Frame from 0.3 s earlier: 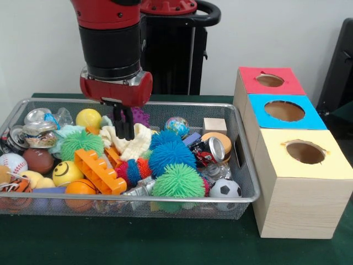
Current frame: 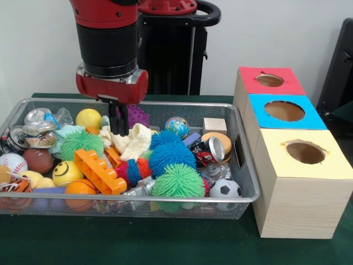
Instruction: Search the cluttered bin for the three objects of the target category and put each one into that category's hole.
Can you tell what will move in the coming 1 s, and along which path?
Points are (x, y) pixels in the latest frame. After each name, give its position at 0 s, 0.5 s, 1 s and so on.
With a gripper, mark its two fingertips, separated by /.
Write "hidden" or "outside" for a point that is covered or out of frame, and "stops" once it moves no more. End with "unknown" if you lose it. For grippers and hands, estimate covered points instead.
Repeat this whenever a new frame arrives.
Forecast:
gripper: (117, 134)/(117, 134) (104, 136)/(104, 136) (75, 160)/(75, 160)

